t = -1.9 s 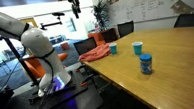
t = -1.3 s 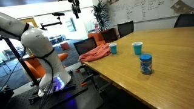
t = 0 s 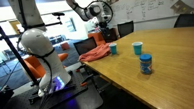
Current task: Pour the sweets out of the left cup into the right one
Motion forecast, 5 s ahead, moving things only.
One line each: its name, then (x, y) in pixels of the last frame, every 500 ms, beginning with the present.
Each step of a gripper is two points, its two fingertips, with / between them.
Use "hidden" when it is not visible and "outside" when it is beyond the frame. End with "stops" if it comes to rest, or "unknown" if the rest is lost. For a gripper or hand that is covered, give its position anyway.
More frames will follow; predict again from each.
teal plastic cup: (113, 49) (113, 49) (113, 49) (113, 49) (113, 49) (112, 49) (113, 48) (116, 43) (120, 38) (131, 37) (141, 38)
gripper: (109, 38)/(106, 37) (113, 41)/(110, 40) (114, 42)/(111, 41) (115, 45)/(112, 43) (114, 48)/(111, 46) (113, 49)/(112, 48) (113, 47)/(113, 47) (116, 40)/(116, 40) (122, 34)/(121, 34) (132, 32)/(131, 32) (142, 33)/(142, 33)

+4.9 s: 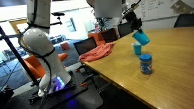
teal plastic cup: (141, 38) (143, 38) (145, 38) (145, 37) (144, 39) (144, 39) (144, 37) (145, 36) (145, 35) (145, 34) (145, 33)

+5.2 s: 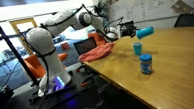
teal plastic cup: (145, 33) (144, 32) (141, 30) (134, 29) (122, 31) (116, 37) (115, 42) (114, 46) (113, 50) (113, 54) (112, 54)
gripper: (140, 30)/(140, 30) (139, 30)/(139, 30) (139, 27)/(139, 28) (131, 23)/(131, 24) (118, 26)/(118, 26) (116, 32)/(115, 32) (115, 41)/(114, 41) (112, 45)/(111, 45) (113, 49)/(113, 48) (113, 53)/(113, 53) (115, 48)/(113, 46)

